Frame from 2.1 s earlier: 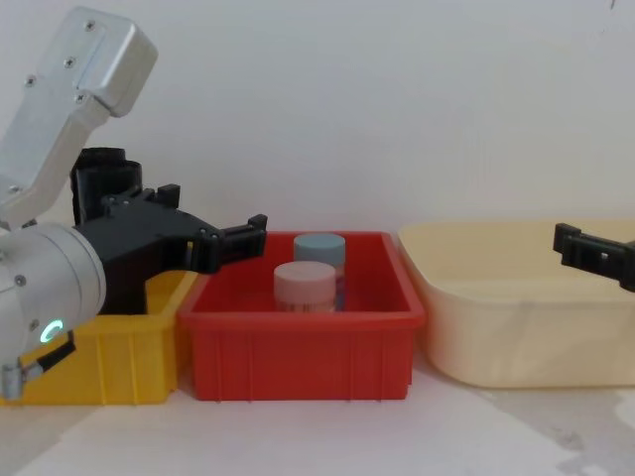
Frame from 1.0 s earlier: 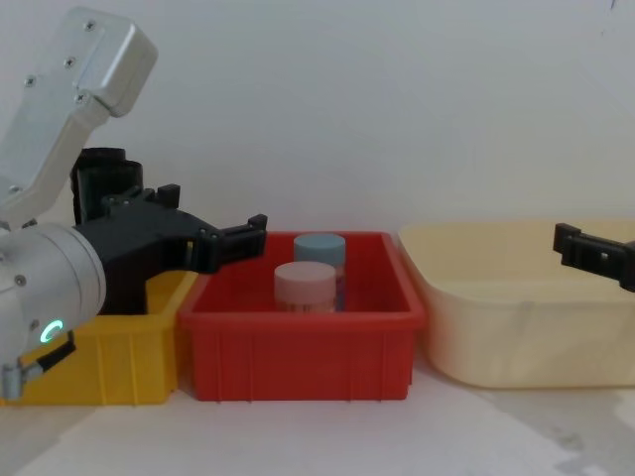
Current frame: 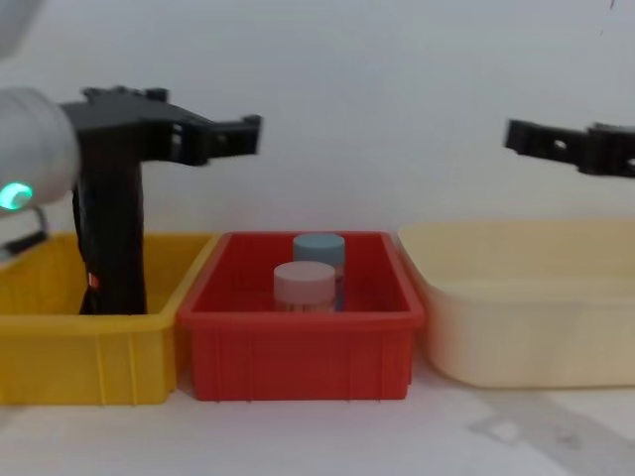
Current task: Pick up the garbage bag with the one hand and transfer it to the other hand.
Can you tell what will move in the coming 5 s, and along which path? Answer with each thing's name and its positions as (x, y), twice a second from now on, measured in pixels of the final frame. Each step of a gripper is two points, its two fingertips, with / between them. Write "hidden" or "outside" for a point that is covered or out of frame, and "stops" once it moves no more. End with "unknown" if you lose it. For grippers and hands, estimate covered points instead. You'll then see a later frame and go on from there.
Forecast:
left gripper: (257, 137)/(164, 106) (98, 141)/(19, 112) (12, 163)/(0, 139) (45, 185)/(6, 164) (82, 200)/(36, 177) (116, 212)/(64, 188) (135, 215)/(83, 191) (154, 218)/(103, 194) (158, 220)/(108, 195) stops
right gripper: (519, 139)/(509, 134) (378, 108)/(371, 107) (286, 130)/(279, 129) (254, 165)/(246, 163) (242, 179)/(235, 177) (236, 196)/(229, 194) (250, 222)/(242, 219) (263, 248)/(255, 245) (272, 259)/(264, 257) (276, 264)/(268, 262) (270, 261)/(262, 258)

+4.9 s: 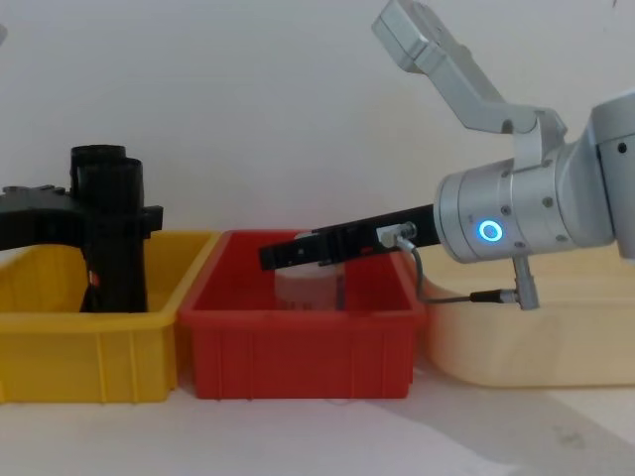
black garbage bag roll: (114, 264) (114, 264) (114, 264) (111, 263) (108, 261) (107, 259) (105, 240) (107, 139) (139, 22) (215, 0) (299, 0)
toothpick jar with pink lid: (306, 316) (306, 316) (306, 316) (303, 316) (301, 316) (301, 316) (298, 300) (294, 211) (345, 88) (439, 29) (508, 34)
left gripper: (159, 220)/(108, 195) (159, 220)/(108, 195) (155, 218)/(111, 197) (148, 215)/(117, 200) (144, 213)/(121, 201) (144, 212)/(120, 200) (141, 192)/(119, 181) (137, 97)/(115, 91) (158, 0)/(137, 0) (237, 0)/(217, 0) (319, 0)/(300, 0)
right gripper: (270, 259)/(262, 256) (269, 270)/(261, 267) (271, 278)/(265, 275) (271, 282)/(268, 277) (271, 281)/(269, 276) (270, 280)/(268, 276) (267, 263)/(266, 259) (266, 167)/(264, 166) (319, 47)/(317, 48) (415, 0)/(413, 0) (483, 0)/(481, 0)

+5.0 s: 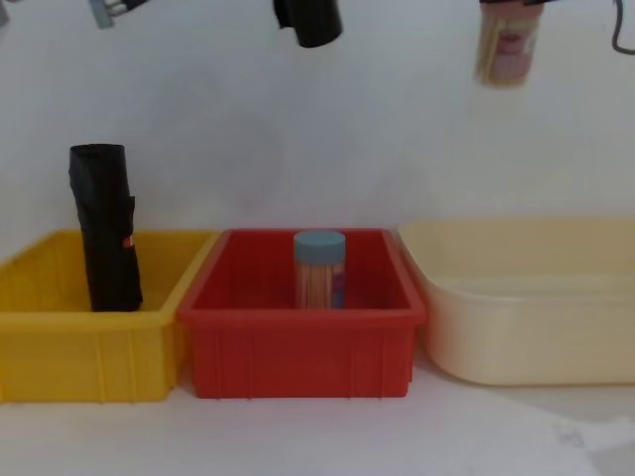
black garbage bag roll: (299, 0) (352, 6) (380, 34) (399, 48) (403, 51) stops
toothpick jar with pink lid: (508, 34) (530, 80) (559, 141) (568, 275) (574, 275) (581, 275) stops
left gripper: (319, 0)/(300, 0) (371, 0)/(351, 0) (400, 0)/(380, 0) (419, 0)/(399, 0) (423, 0)/(403, 0) (428, 0)/(407, 0) stops
right gripper: (483, 0)/(481, 0) (503, 41)/(501, 42) (533, 73)/(530, 73) (545, 81)/(540, 81) (514, 75)/(509, 75) (483, 70)/(477, 70) (433, 68)/(427, 68) (402, 79)/(397, 79) (386, 88)/(381, 87) (376, 90)/(371, 88) (382, 87)/(378, 85)

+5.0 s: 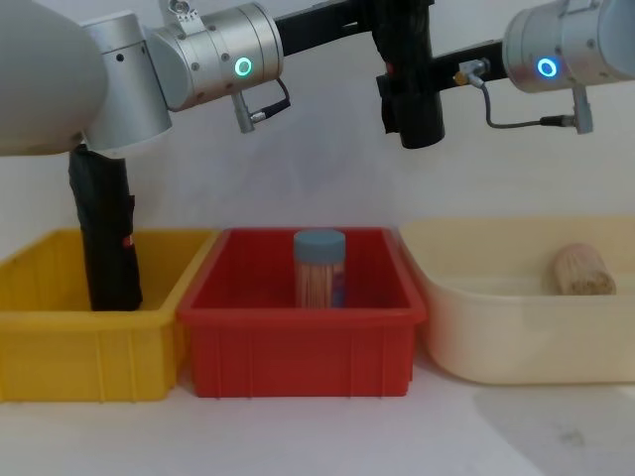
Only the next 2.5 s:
black garbage bag roll: (405, 56) (404, 56) (417, 53) (506, 101) (576, 212) (580, 293)
toothpick jar with pink lid: (584, 275) (584, 275) (584, 275) (589, 275) (599, 275) (609, 275)
left gripper: (430, 0)/(409, 0) (431, 0)/(408, 0) (443, 0)/(394, 2) stops
right gripper: (382, 87)/(378, 85) (381, 87)/(377, 85) (395, 84)/(391, 82) (481, 85)/(475, 84) (564, 94)/(558, 93) (616, 102)/(611, 100)

